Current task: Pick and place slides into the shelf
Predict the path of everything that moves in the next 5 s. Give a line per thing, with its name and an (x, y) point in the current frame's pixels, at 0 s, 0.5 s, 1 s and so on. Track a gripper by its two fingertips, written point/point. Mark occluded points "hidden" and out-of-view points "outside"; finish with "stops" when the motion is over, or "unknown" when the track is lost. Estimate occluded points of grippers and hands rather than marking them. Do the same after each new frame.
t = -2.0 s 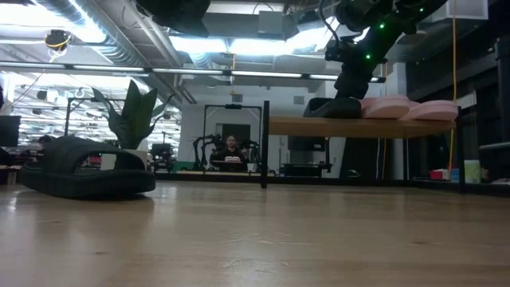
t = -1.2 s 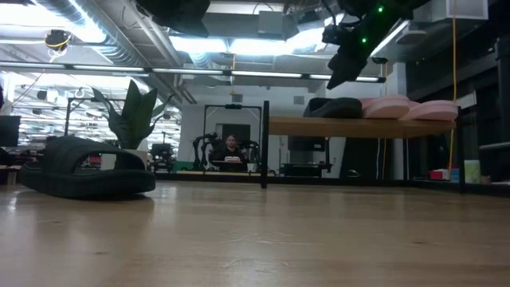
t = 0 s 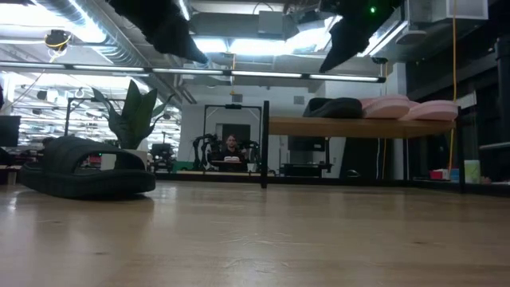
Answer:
black slide sandal: (85, 170) (85, 170) (85, 170) (85, 170) (85, 170) (85, 170) (89, 170) (99, 171) (111, 172) (117, 172) (116, 173)
robot's left gripper: (204, 59)/(205, 61) (192, 75)/(191, 75) (151, 77)/(151, 77) (119, 94)/(119, 94) (117, 95)/(116, 95) (113, 99)/(102, 102) (102, 127)/(88, 132) (116, 140)/(101, 146) (129, 136)/(114, 141) (136, 132)/(122, 136) (124, 137)/(109, 139)
robot's right gripper: (321, 71)/(321, 71) (310, 85)/(310, 84) (313, 86)/(313, 86) (310, 77)/(310, 77) (310, 77)/(310, 77) (309, 76)/(310, 77) (310, 77)/(310, 77) stops

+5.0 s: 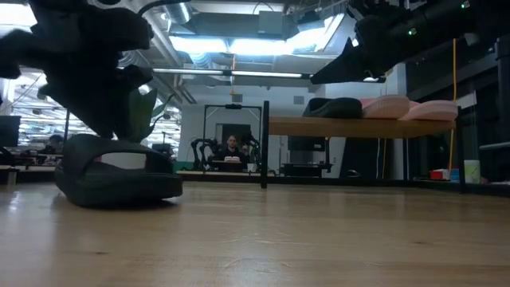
robot's left gripper: (124, 137)/(109, 139) (114, 121)/(101, 115) (112, 121)/(105, 112) (108, 121)/(104, 112) (101, 128)/(98, 118) (94, 145)/(91, 137) (90, 146)/(86, 138) (95, 145)/(93, 137) (100, 139)/(98, 128) (105, 137)/(105, 126) (98, 152)/(96, 142)
robot's right gripper: (311, 80)/(311, 80) (311, 81)/(311, 81) (313, 85)/(313, 85) (313, 86)/(313, 86) (314, 90)/(315, 90) stops

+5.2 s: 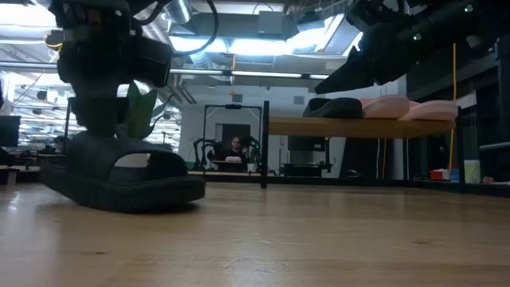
black slide sandal: (121, 175) (132, 176) (147, 173) (190, 156) (223, 100) (237, 71) (249, 48) (248, 48) (243, 49) (244, 47) (248, 44)
robot's left gripper: (105, 147)/(103, 135) (116, 146)/(115, 132) (124, 146)/(123, 144) (175, 133)/(175, 132) (227, 88)/(227, 88) (253, 46)/(253, 45) (256, 31)/(256, 31) (258, 31)/(258, 30) (258, 30)/(258, 30) (258, 28)/(258, 28) (260, 20)/(260, 20)
robot's right gripper: (315, 91)/(315, 91) (315, 91)/(315, 91) (316, 92)/(316, 92) (316, 92)/(316, 92) (313, 86)/(313, 86) (306, 67)/(306, 67) (299, 29)/(300, 29) (288, 29)/(293, 31) (273, 44)/(277, 44) (274, 44)/(280, 45) (275, 31)/(281, 34)

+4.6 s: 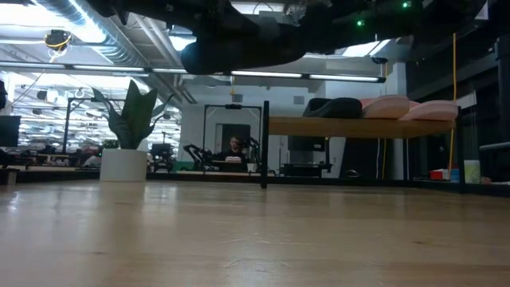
black slide sandal: (245, 47) (248, 44) (252, 42) (256, 40) (265, 53) (265, 58) (265, 63) (261, 56) (258, 55) stops
robot's left gripper: (258, 28)/(258, 27) (260, 20)/(260, 20) (261, 17)/(261, 17) (260, 21)/(261, 20) (249, 49)/(250, 48) (233, 39)/(234, 40) (232, 36)/(231, 38) (233, 35)/(232, 44) (245, 26)/(244, 37) (256, 28)/(254, 40) (257, 13)/(256, 28)
robot's right gripper: (274, 43)/(280, 44) (275, 30)/(280, 34) (277, 31)/(278, 32) (281, 31)/(282, 31) (287, 36)/(288, 37) (290, 44)/(290, 44) (296, 40)/(296, 40) (294, 29)/(294, 29) (297, 29)/(297, 29) stops

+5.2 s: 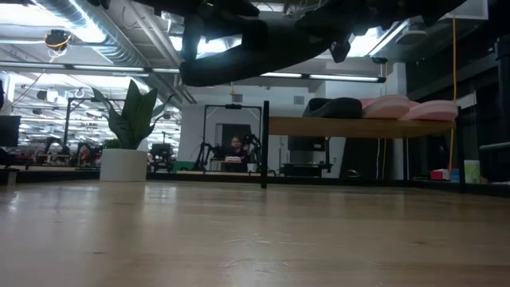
black slide sandal: (257, 52) (257, 49) (255, 49) (249, 54) (241, 58) (255, 27) (272, 32) (284, 45) (293, 58) (291, 73) (289, 90)
robot's left gripper: (257, 14)/(256, 28) (257, 17)/(257, 24) (257, 21)/(257, 22) (250, 32)/(250, 33) (240, 37)/(240, 37) (247, 13)/(247, 13) (270, 26)/(270, 26) (273, 32)/(273, 32) (283, 43)/(283, 43) (279, 60)/(279, 60) (277, 76)/(277, 76)
robot's right gripper: (298, 26)/(298, 27) (297, 25)/(297, 26) (297, 23)/(297, 24) (296, 21)/(294, 33) (294, 37)/(297, 43) (314, 46)/(314, 46) (327, 77)/(327, 77) (336, 84)/(336, 84) (337, 81)/(337, 81) stops

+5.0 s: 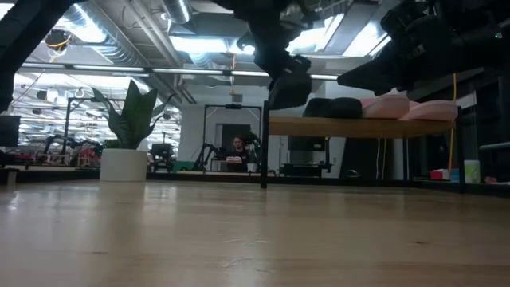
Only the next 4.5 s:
black slide sandal: (289, 90) (290, 94) (291, 96) (290, 96) (290, 99) (292, 104) stops
robot's left gripper: (277, 76)/(277, 76) (278, 83)/(278, 83) (276, 81)/(276, 81) (278, 82)/(278, 82) (277, 90)/(277, 90) (277, 94)/(278, 95) (279, 89)/(283, 94) (283, 83)/(287, 90) (294, 69)/(297, 77) (300, 53)/(302, 57)

